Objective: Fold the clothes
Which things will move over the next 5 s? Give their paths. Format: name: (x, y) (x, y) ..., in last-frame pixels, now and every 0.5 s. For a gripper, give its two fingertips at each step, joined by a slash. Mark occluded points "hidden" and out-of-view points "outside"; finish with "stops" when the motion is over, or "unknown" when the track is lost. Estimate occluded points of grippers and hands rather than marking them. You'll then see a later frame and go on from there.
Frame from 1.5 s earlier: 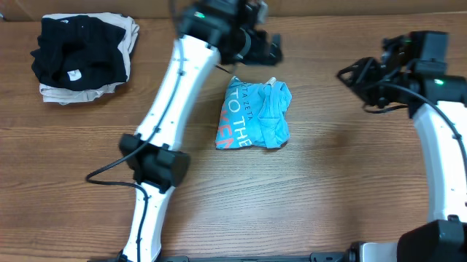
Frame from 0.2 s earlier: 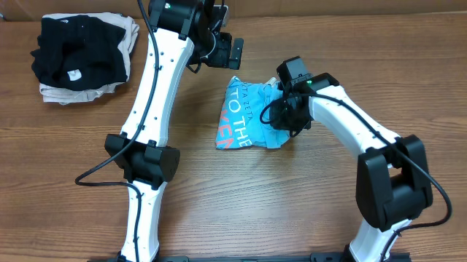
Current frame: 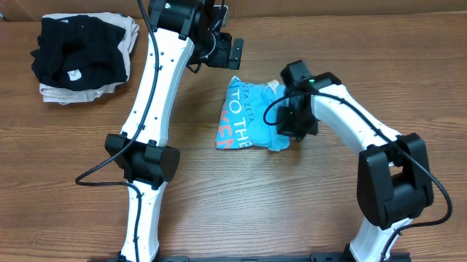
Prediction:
blue printed T-shirt: (255, 116) (260, 119) (265, 122) (260, 122) (252, 118) (241, 100) (239, 102) (239, 103) (234, 101) (208, 87) (126, 40)
robot's left gripper: (202, 61)/(238, 63) (200, 74)/(235, 75) (230, 113)/(260, 122) (241, 139)/(260, 155) (205, 112)/(229, 133) (206, 67)/(233, 88) (248, 91)/(270, 115) (245, 102)/(266, 125) (248, 109)/(249, 109) (227, 84)/(227, 84) (130, 6)/(131, 6)
robot's right gripper: (289, 134)/(289, 134) (294, 135)/(326, 142) (316, 113)/(347, 126) (319, 112)/(350, 126) (319, 111)/(350, 125) (319, 109)/(350, 123) (324, 108)/(356, 123) (334, 110)/(365, 126) (334, 110)/(365, 126) (334, 111)/(365, 127) (331, 111)/(361, 127)

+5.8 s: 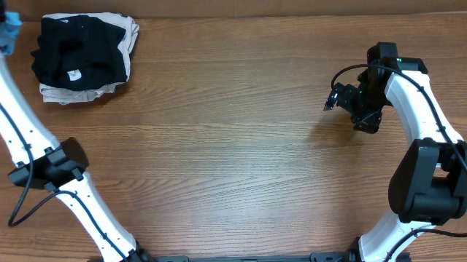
blue printed T-shirt: (3, 32) (24, 36) (40, 37) (56, 37) (69, 37) stops
robot's left gripper: outside (10, 19)/(11, 18) (37, 23)/(38, 23) (98, 28)/(132, 30) (80, 4)/(120, 2) (91, 1)/outside stops
robot's right gripper: (325, 109)/(354, 127) (324, 113)/(353, 131) (324, 113)/(353, 130) (324, 111)/(353, 129) (333, 94)/(366, 110) (388, 58)/(436, 77) (397, 44)/(446, 64) (362, 31)/(407, 41) (332, 128)/(367, 128) (328, 148)/(362, 146) (329, 148)/(363, 147)

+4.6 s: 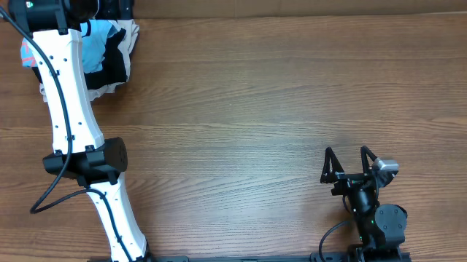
robot's left gripper: (91, 1)/(132, 0) (91, 1)/(132, 0) outside outside (61, 19)/(116, 21) (105, 54)/(154, 65) (128, 123)/(171, 135) (132, 145)/(173, 155) (134, 151)/(173, 159) stops

